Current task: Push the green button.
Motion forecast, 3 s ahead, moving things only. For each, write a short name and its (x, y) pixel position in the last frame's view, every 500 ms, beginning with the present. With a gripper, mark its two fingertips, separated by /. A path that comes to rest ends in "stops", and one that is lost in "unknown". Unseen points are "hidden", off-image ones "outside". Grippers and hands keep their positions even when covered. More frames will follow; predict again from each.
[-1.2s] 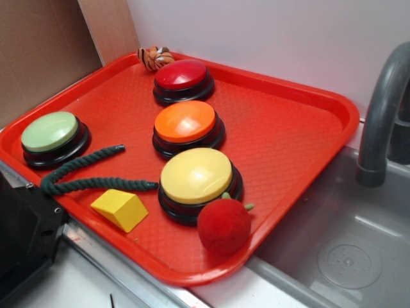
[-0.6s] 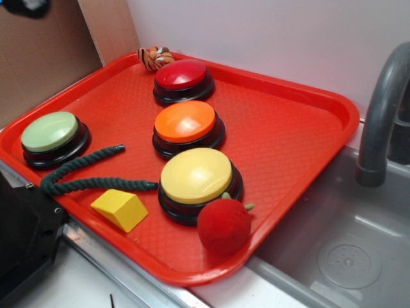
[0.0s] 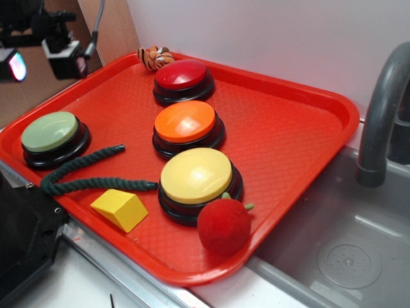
robot's right gripper: (18, 78)/(69, 75) (26, 120)/(70, 118) (34, 124)/(77, 124) (31, 125)/(75, 126) (20, 104)/(65, 109) (10, 91)/(56, 95) (2, 80)/(49, 84)

